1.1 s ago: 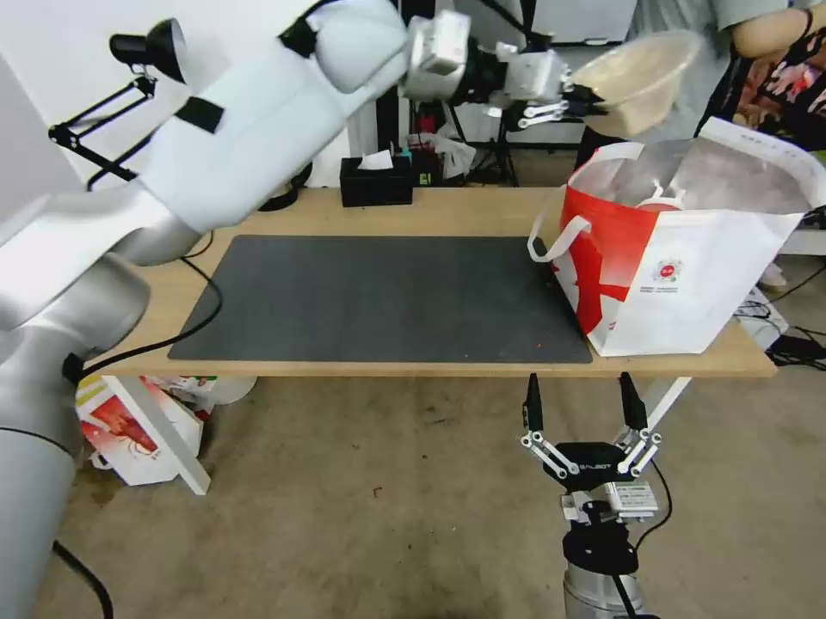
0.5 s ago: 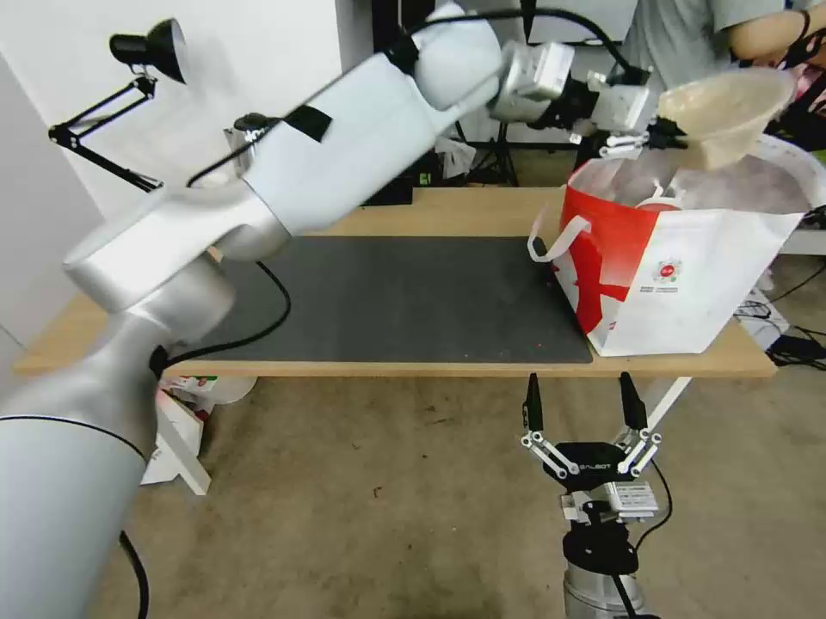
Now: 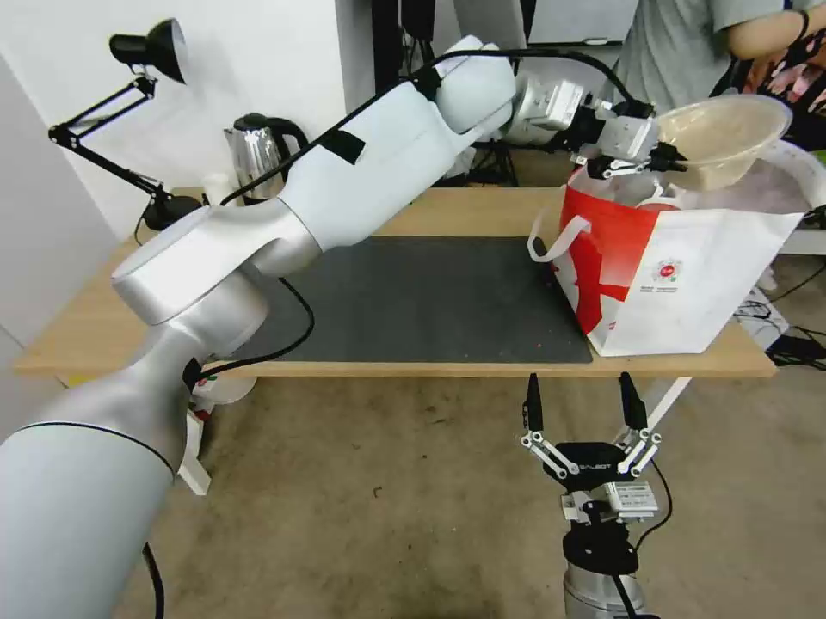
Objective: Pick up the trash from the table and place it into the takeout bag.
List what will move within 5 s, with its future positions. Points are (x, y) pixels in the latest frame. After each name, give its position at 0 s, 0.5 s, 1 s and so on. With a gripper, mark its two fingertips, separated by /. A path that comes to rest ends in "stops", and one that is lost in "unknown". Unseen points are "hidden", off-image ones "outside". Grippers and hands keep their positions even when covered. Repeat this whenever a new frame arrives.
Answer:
robot's left gripper: (682, 165)/(681, 165) (665, 145)/(648, 179) (656, 95)/(634, 177) (535, 16)/(548, 109) outside/(437, 61) (257, 37)/(330, 100) (150, 97)/(242, 137) (88, 161)/(188, 179) (84, 233)/(183, 242) (104, 286)/(196, 293) (151, 335)/(230, 341)

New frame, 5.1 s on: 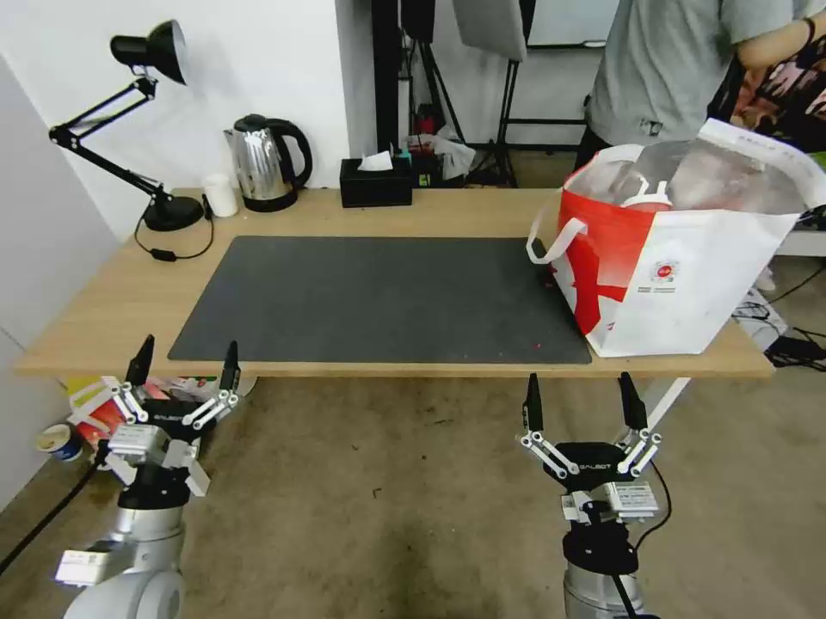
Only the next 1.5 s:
robot's left gripper: (154, 338)/(233, 344) (152, 355)/(232, 362) (140, 352)/(223, 358) (140, 354)/(223, 360)

